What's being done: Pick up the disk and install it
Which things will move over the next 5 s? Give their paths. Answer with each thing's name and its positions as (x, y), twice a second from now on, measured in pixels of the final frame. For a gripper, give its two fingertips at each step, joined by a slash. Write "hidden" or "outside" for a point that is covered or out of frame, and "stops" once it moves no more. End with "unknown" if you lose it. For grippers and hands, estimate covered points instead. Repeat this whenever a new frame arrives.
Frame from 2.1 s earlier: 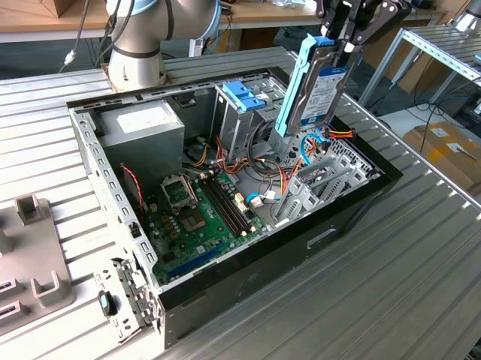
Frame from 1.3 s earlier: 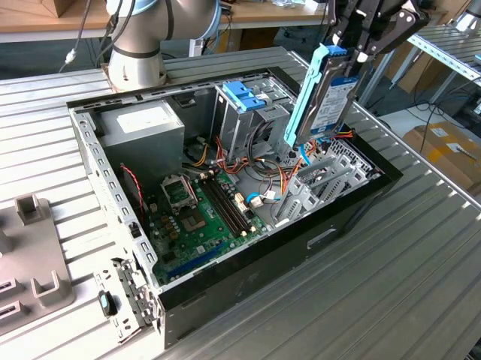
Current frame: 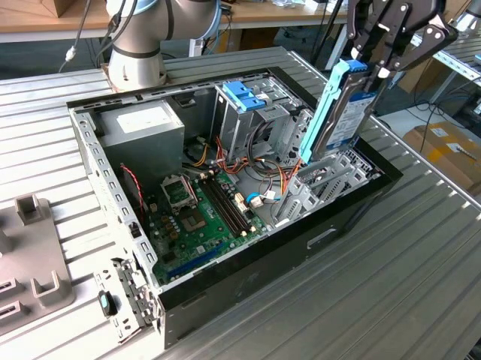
hard disk in blue caddy: (342, 113) (348, 118) (350, 120) (350, 121) (348, 124) (346, 127) (344, 130) (343, 133) stops
gripper: (358, 79)/(371, 89) (364, 84)/(378, 94) (366, 86)/(380, 96) (366, 86)/(380, 96) (366, 86)/(380, 96) (363, 91)/(377, 102) (360, 97)/(373, 107) (358, 99)/(372, 109) stops

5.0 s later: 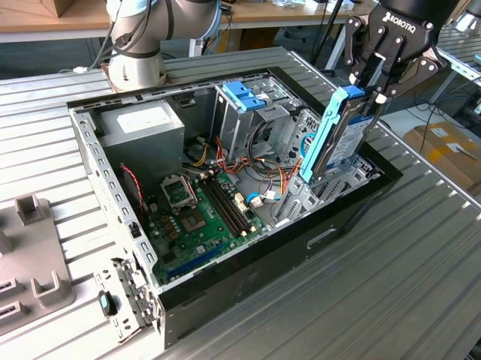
hard disk in blue caddy: (341, 135) (341, 135) (340, 136) (339, 138) (336, 142) (334, 147) (330, 153) (327, 158) (324, 163) (323, 167) (320, 171)
gripper: (356, 102)/(369, 112) (355, 102)/(369, 112) (354, 102)/(368, 112) (353, 104)/(366, 114) (350, 109)/(363, 119) (346, 115)/(359, 125) (342, 123)/(354, 133) (339, 128)/(350, 138) (336, 133)/(347, 143) (333, 139)/(344, 149) (330, 143)/(341, 153)

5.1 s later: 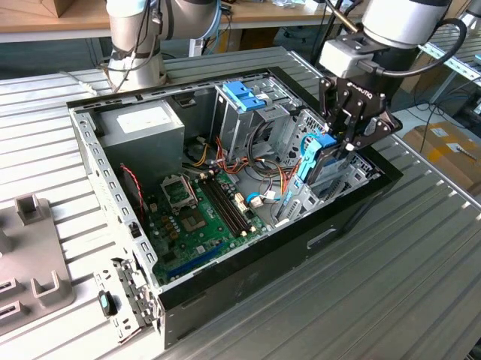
hard disk in blue caddy: (319, 172) (317, 176) (315, 180) (314, 183) (312, 186) (311, 189) stops
gripper: (330, 144)/(340, 154) (326, 150)/(337, 160) (325, 152)/(335, 162) (323, 149)/(338, 164) (322, 149)/(338, 164) (322, 151)/(338, 166) (322, 151)/(337, 166) (321, 151)/(337, 166) (323, 148)/(339, 163) (325, 145)/(341, 160) (326, 143)/(342, 158)

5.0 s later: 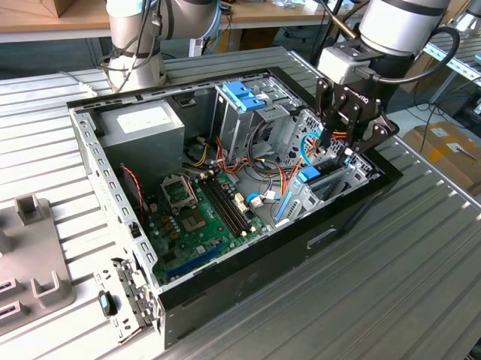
gripper: (326, 143)/(342, 158) (327, 141)/(344, 156) (330, 138)/(346, 152) (326, 137)/(342, 152) (327, 137)/(342, 151) (326, 138)/(342, 152) (326, 138)/(342, 152) (329, 141)/(338, 150) (332, 145)/(335, 147) stops

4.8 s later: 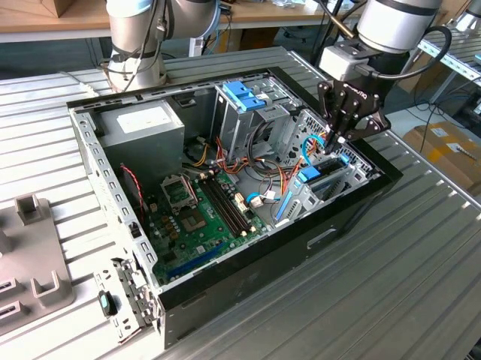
gripper: (332, 145)/(335, 147) (332, 145)/(335, 147) (332, 145)/(334, 147) (327, 148)/(330, 151) (326, 151)/(329, 153) stops

